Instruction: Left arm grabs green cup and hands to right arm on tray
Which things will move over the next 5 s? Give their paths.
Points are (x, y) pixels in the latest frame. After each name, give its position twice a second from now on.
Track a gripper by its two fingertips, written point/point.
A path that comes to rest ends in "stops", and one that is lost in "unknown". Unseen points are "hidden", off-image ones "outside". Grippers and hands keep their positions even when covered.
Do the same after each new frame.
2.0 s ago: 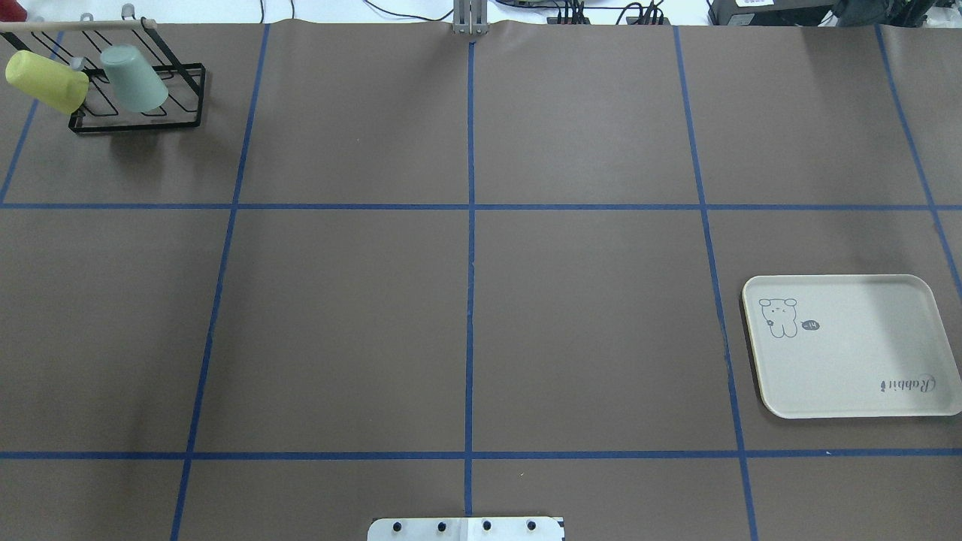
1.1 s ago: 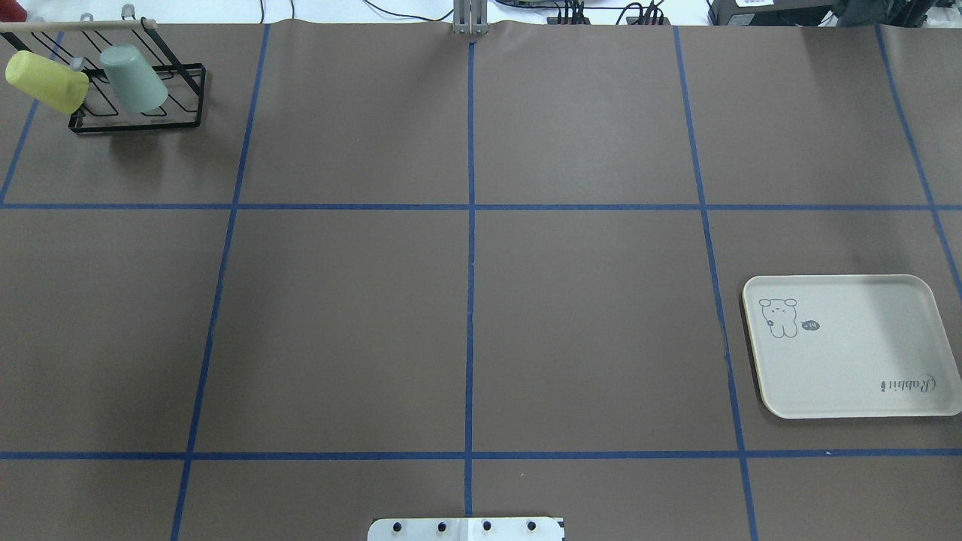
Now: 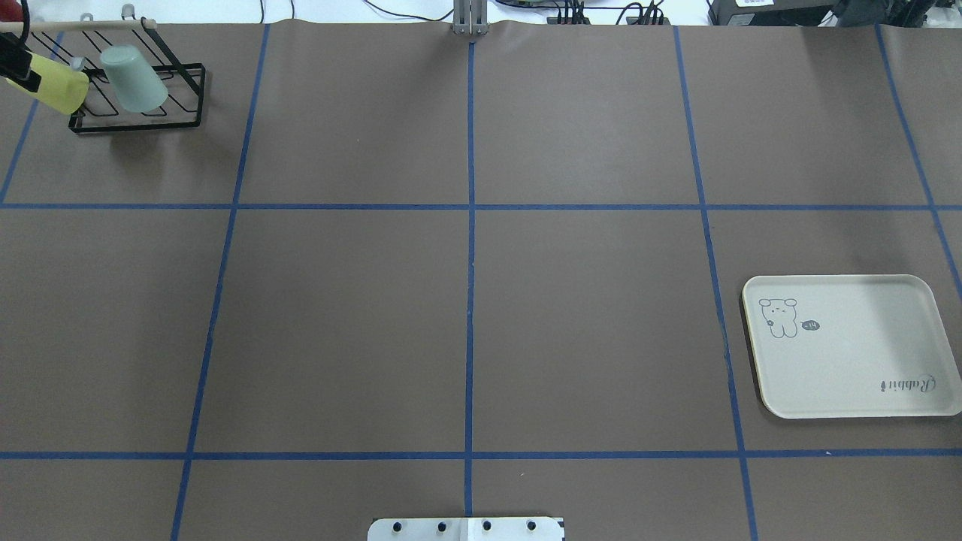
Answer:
robot's left gripper: outside/(36, 85) (11, 59)/(78, 61) (47, 65)/(110, 62) (75, 68)/(137, 66) (96, 74)/(156, 72) (97, 81)/(155, 79) (106, 78)/(163, 76) (104, 79)/(160, 78) (96, 70)/(151, 71) (97, 67)/(147, 68) (103, 64)/(148, 64)

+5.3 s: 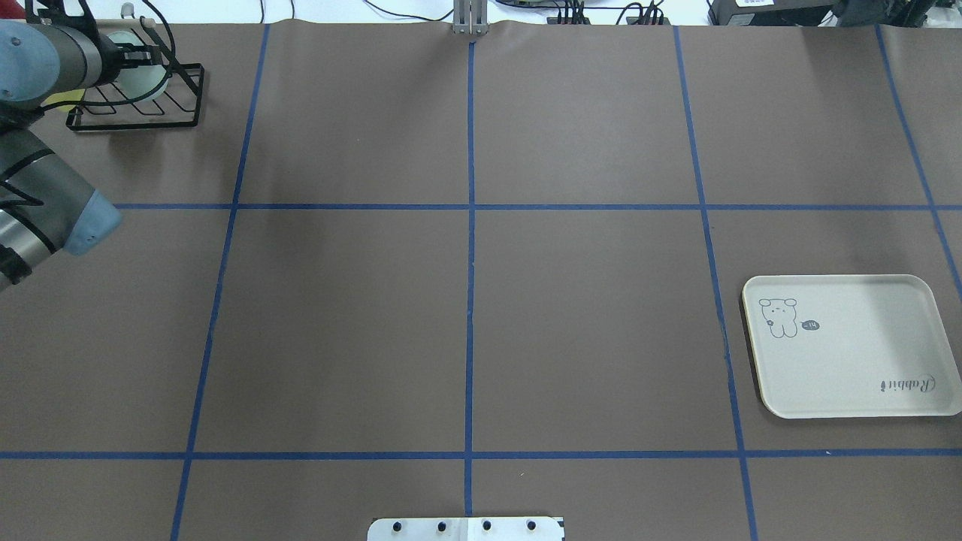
pale green cup: (137, 66) (117, 44) (97, 22) (82, 3) (105, 2) (153, 16) (234, 32) (329, 47) (394, 70) (425, 100) (442, 108)
robot's left gripper: (109, 55)/(151, 55) (101, 41)/(144, 41) (69, 15)/(113, 13) outside outside outside (211, 41)/(244, 15) (325, 68)/(349, 29) (382, 82)/(391, 30) (413, 126)/(420, 71) (432, 140)/(434, 81)
robot's right gripper: outside outside outside outside outside (865, 99)/(920, 94) (758, 62)/(811, 70) (665, 66)/(708, 94) (610, 73)/(641, 116) (580, 107)/(607, 146) (562, 140)/(586, 173)

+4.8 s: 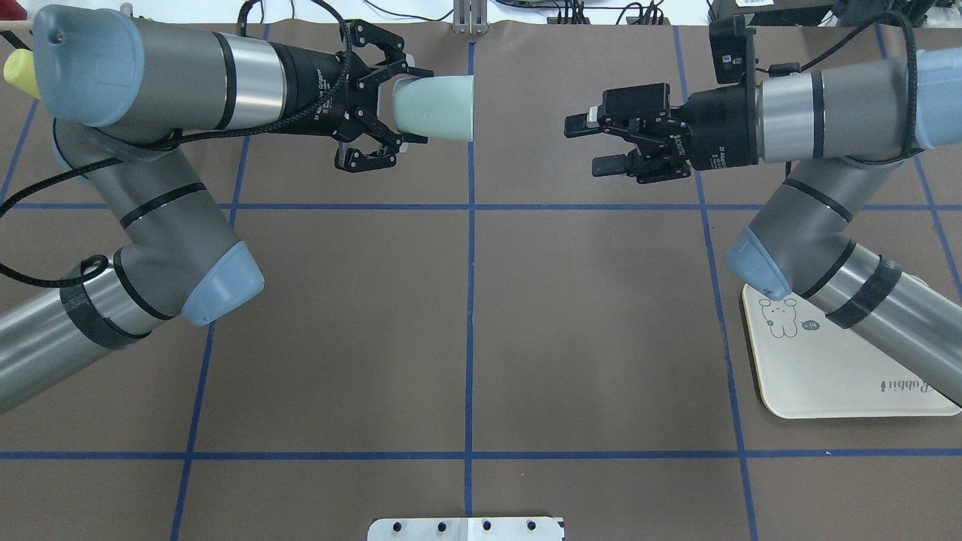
pale green cup: (434, 108) (448, 108) (459, 106) (474, 125) (485, 142) (494, 155) (497, 158) (502, 162) (507, 165) stops
robot's left gripper: (423, 135)/(429, 78) (439, 141)/(438, 82) (452, 142)/(449, 82) (466, 160)/(463, 101) (477, 178)/(476, 118) (484, 191)/(484, 132) (487, 192)/(486, 132) (494, 198)/(493, 138) stops
robot's right gripper: (569, 126)/(594, 162) (558, 149)/(582, 177) (542, 151)/(566, 175) (537, 149)/(559, 172) (537, 148)/(559, 171) (535, 146)/(558, 169) (531, 145)/(553, 167) (529, 146)/(548, 165) (528, 146)/(546, 163) stops

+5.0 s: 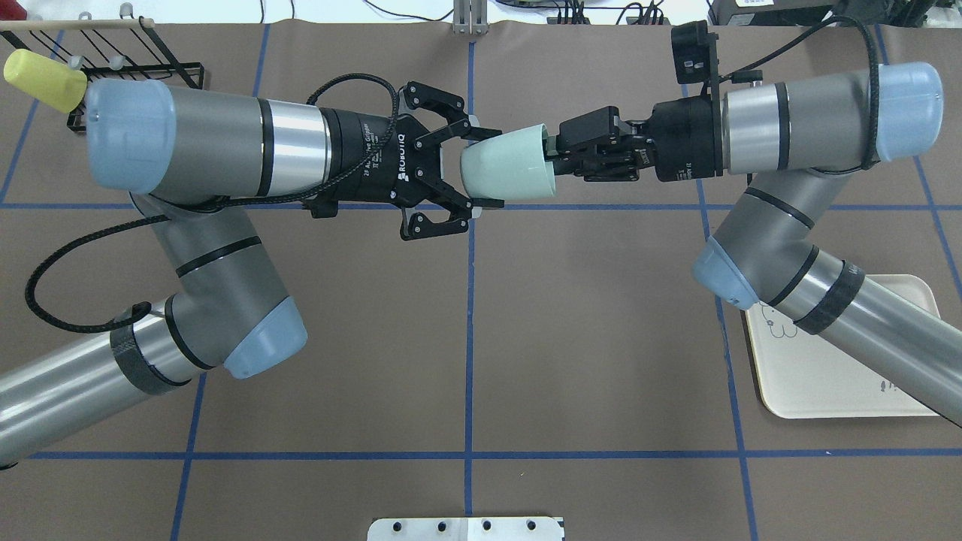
pale green cup: (510, 165) (510, 165) (508, 165) (505, 162) (505, 161) (519, 147) (554, 137) (630, 112) (707, 110) (773, 139) (830, 211)
robot's left gripper: (500, 200)/(499, 140) (501, 200)/(499, 140) (500, 200)/(498, 140) (500, 202)/(498, 141) (495, 216)/(494, 134) (492, 217)/(491, 136) (488, 215)/(488, 133) (465, 215)/(483, 139) (416, 187)/(452, 132) (362, 154)/(407, 114) (334, 136)/(380, 96)
robot's right gripper: (527, 151)/(539, 163) (527, 154)/(536, 163) (527, 158)/(534, 165) (528, 160)/(532, 164) (531, 161)/(532, 163) (543, 148)/(545, 149) (577, 137)/(579, 138) (652, 107)/(654, 108) (728, 102)/(730, 102) (793, 130)/(795, 130) (853, 200)/(855, 199)

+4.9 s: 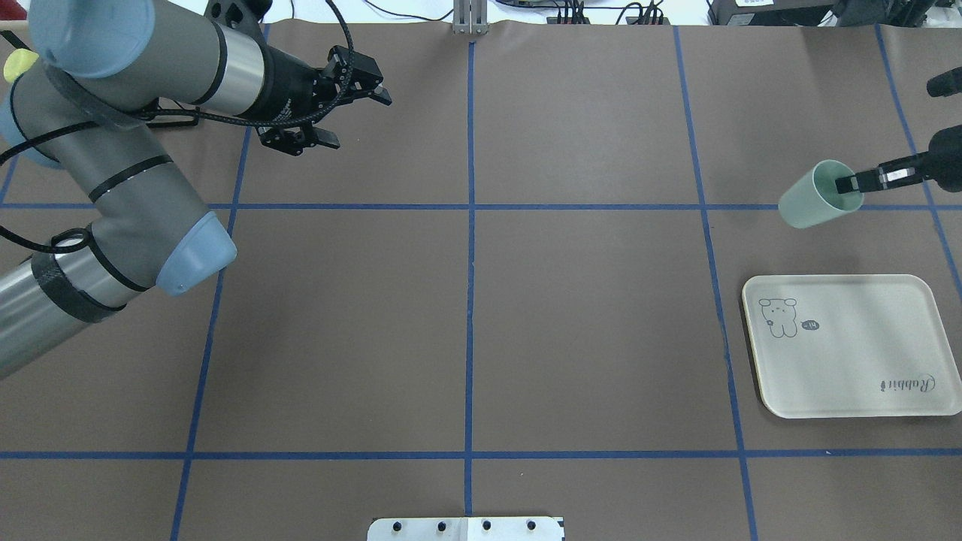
pale green cup: (821, 195) (864, 267) (868, 305) (870, 320) (874, 329) stops
robot's left gripper: (340, 140)/(386, 100) (289, 122)/(337, 84) (192, 126)/(242, 95) (148, 132)/(199, 106) (145, 135)/(196, 109) (141, 136)/(192, 110) (78, 119)/(136, 104) outside/(23, 130) outside outside outside
robot's right gripper: (838, 182)/(840, 181) (886, 253)/(888, 252) (882, 293)/(884, 292) (887, 305)/(889, 304) (885, 315)/(904, 304) (890, 310)/(935, 290) (946, 247)/outside outside outside outside outside

